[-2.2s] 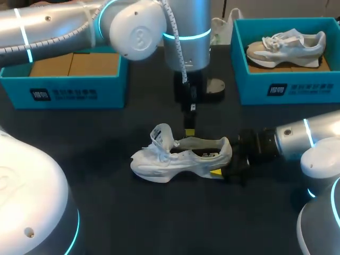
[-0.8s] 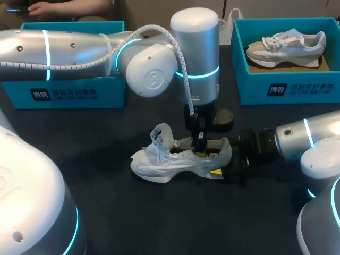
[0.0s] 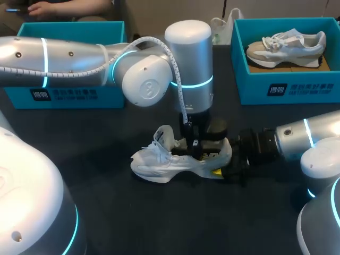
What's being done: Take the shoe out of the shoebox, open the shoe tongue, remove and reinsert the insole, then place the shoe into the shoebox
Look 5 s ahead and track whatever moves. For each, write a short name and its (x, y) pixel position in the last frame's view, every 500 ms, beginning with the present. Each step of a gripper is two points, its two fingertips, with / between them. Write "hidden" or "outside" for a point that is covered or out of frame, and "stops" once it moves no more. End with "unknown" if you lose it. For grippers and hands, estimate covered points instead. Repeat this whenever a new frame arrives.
blue and black insole: (185, 157) (185, 157) (185, 157) (185, 157) (185, 157) (185, 156) (185, 154) (188, 151) (191, 149) (194, 149) (195, 150)
robot's left gripper: (197, 163)/(197, 165) (198, 158)/(195, 168) (197, 160)/(194, 170) (195, 164)/(195, 165) (194, 160)/(194, 161) (190, 157)/(190, 157) (185, 150)/(185, 151) (186, 146)/(186, 146) (193, 144)/(193, 144) (202, 143)/(201, 148) (204, 130)/(199, 152)

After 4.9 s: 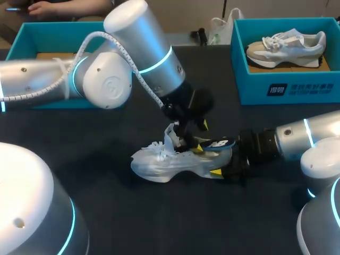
blue and black insole: (195, 150) (195, 150) (195, 150) (195, 150) (195, 150) (195, 150) (195, 150) (195, 149) (199, 147) (207, 139) (215, 125)
robot's left gripper: (204, 132)/(200, 150) (203, 129)/(199, 154) (205, 128)/(202, 154) (206, 136)/(203, 165) (206, 135)/(207, 164) (207, 135)/(210, 158) (209, 138)/(210, 156) (207, 148)/(207, 151) (209, 146)/(210, 148) (221, 132)/(222, 133) (231, 122)/(231, 123)

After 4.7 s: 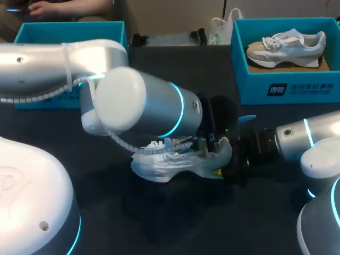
blue and black insole: (211, 134) (218, 119) (225, 105) (226, 92) (222, 86) (220, 85) (220, 83) (220, 85) (220, 91) (221, 104) (220, 111)
robot's left gripper: (225, 126)/(225, 128) (234, 118)/(234, 119) (242, 104)/(241, 106) (245, 80)/(245, 81) (235, 70)/(235, 71) (231, 66)/(231, 67) (229, 69)/(229, 69) (227, 55)/(227, 55) (228, 57)/(228, 57) (229, 68)/(229, 68) (226, 81)/(226, 80)

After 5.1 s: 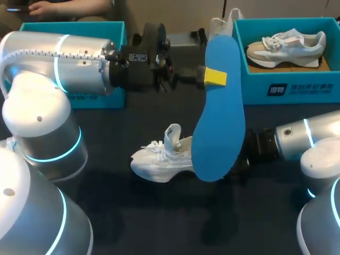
robot's right gripper: (211, 173)/(210, 153) (211, 174)/(210, 151) (217, 172)/(216, 149) (223, 168)/(221, 144) (228, 160)/(227, 136) (226, 153)/(225, 128) (223, 151)/(223, 127) (222, 150)/(222, 126) (221, 150)/(221, 126) (219, 144)/(220, 120) (208, 145)/(207, 122)

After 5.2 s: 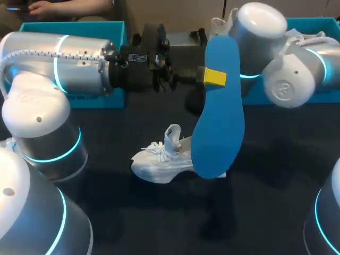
white sneaker: (180, 159) (180, 158) (181, 157) (180, 153) (184, 132) (185, 130) (185, 133) (187, 138) (189, 143) (190, 148) (189, 150)
robot's right gripper: (203, 148)/(202, 126) (201, 154)/(200, 134) (199, 150)/(199, 144) (199, 147)/(199, 147) (205, 138)/(205, 137) (203, 138)/(204, 138) (202, 145)/(203, 144) (205, 147)/(206, 147) (203, 158)/(204, 158) (203, 164)/(204, 164) (192, 160)/(206, 160)

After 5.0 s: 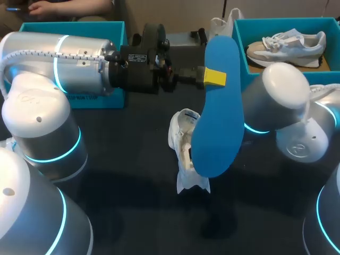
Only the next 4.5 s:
blue and black insole: (219, 110) (219, 110) (219, 110) (219, 110) (219, 110) (219, 110) (219, 110) (213, 105) (200, 97) (185, 89)
robot's left gripper: (225, 81)/(225, 81) (225, 81)/(225, 81) (225, 81)/(225, 81) (225, 81)/(225, 81) (225, 81)/(225, 81) (225, 81)/(225, 81) (225, 81)/(225, 81) (221, 84)/(221, 84) (200, 92)/(200, 93) (186, 89)/(186, 90)
robot's right gripper: (192, 160)/(206, 160) (191, 147)/(214, 150) (199, 138)/(216, 143) (201, 137)/(217, 143) (207, 113)/(221, 124) (221, 97)/(229, 113) (228, 97)/(231, 116) stops

